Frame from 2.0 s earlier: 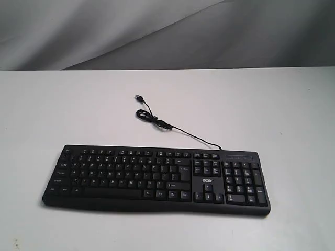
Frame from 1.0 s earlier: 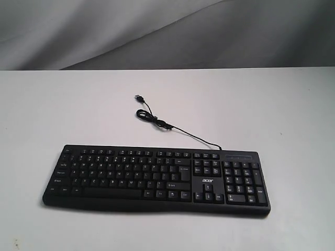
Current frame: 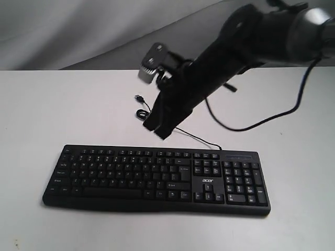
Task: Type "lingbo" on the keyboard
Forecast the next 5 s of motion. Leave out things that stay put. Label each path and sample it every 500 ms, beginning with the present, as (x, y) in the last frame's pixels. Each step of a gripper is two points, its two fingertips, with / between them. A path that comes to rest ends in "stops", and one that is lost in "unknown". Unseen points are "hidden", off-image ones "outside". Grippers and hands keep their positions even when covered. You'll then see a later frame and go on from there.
robot's right gripper: (146, 124)/(146, 124) (140, 167)/(140, 167) (138, 167)/(138, 167) (141, 171)/(141, 171) (142, 172)/(142, 172) (132, 168)/(132, 168) (128, 164)/(128, 164) (130, 162)/(130, 162) (132, 165)/(132, 165) (131, 162)/(131, 162) (117, 174)/(117, 174)

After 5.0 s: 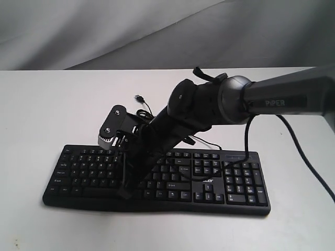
robot's right gripper: (117, 174)/(117, 174) (112, 178)/(112, 178) (114, 179)/(114, 179) (115, 181)/(115, 181) (112, 172)/(112, 172) (105, 169)/(105, 169) (104, 172)/(104, 172) (103, 174)/(103, 174) (104, 176)/(104, 176) stops

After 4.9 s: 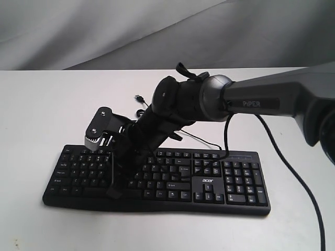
robot's right gripper: (105, 177)/(105, 177) (106, 181)/(106, 181) (111, 163)/(111, 163) (142, 159)/(142, 159) (141, 159)/(141, 159) (143, 162)/(143, 162) (141, 163)/(141, 163) (141, 165)/(141, 165) (139, 154)/(139, 154) (131, 70)/(131, 70) outside

